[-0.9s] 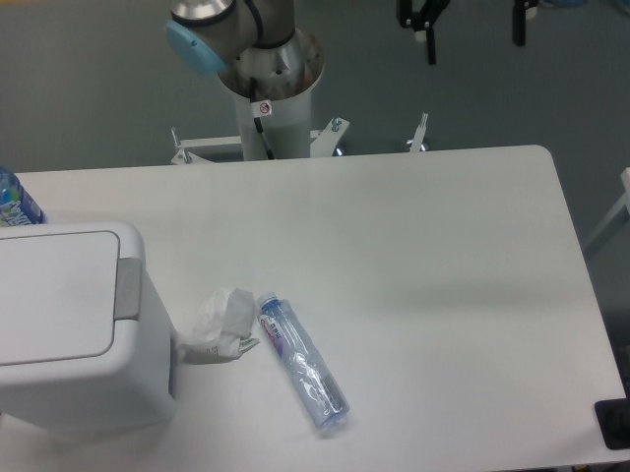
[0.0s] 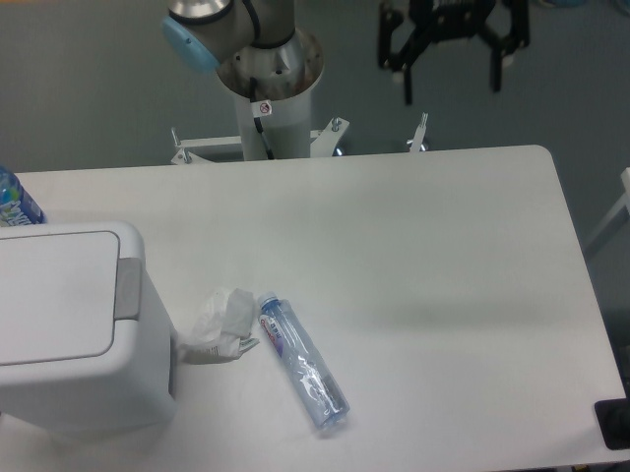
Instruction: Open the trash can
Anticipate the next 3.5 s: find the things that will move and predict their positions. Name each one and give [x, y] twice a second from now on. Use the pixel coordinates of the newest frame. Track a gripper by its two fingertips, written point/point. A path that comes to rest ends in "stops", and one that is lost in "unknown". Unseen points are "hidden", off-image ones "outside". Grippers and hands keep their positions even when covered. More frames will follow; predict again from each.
gripper: [495, 87]/[415, 100] [443, 159]/[366, 165] [362, 246]/[287, 258] [283, 271]/[206, 281] [233, 283]/[153, 290] [217, 291]/[138, 296] stops

